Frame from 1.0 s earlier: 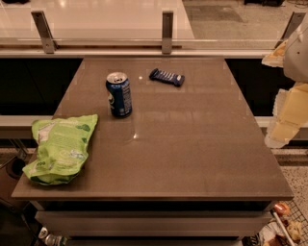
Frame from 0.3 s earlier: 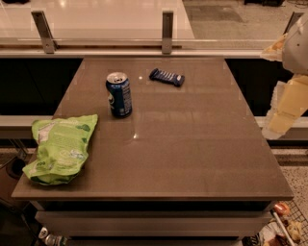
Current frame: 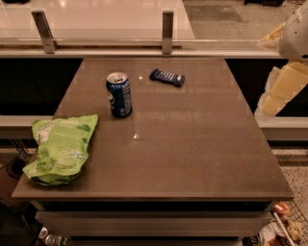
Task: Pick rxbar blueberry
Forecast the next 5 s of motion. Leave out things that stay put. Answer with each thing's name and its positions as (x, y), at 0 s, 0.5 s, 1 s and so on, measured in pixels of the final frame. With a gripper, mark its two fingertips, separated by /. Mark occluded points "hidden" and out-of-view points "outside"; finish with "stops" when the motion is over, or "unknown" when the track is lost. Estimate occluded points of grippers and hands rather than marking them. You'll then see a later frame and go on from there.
robot gripper: (260, 118)/(259, 44) (244, 102)/(254, 41) (230, 98)/(247, 44) (223, 96)/(244, 46) (221, 96)/(243, 47) (207, 95)/(228, 53) (195, 95)/(216, 57) (186, 93)/(208, 58) (178, 88)/(201, 56) (173, 86)/(195, 57) (169, 86)/(191, 59)

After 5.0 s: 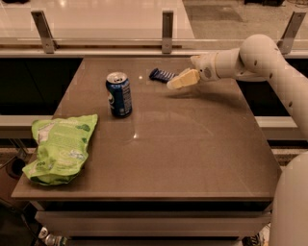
dark blue snack bar: (167, 77) (167, 77) (167, 77) (167, 77) (167, 77) (166, 77) (166, 76) (166, 75) (166, 73) (166, 61) (166, 52)
robot gripper: (169, 86)/(191, 59) (165, 87)/(186, 61) (161, 90)/(181, 64) (159, 91)/(180, 65) (159, 88)/(176, 66) (160, 83)/(171, 68) (162, 79)/(167, 70) (162, 78)/(166, 68) (161, 74)/(166, 65) (162, 63)/(167, 53) (162, 54)/(167, 44)

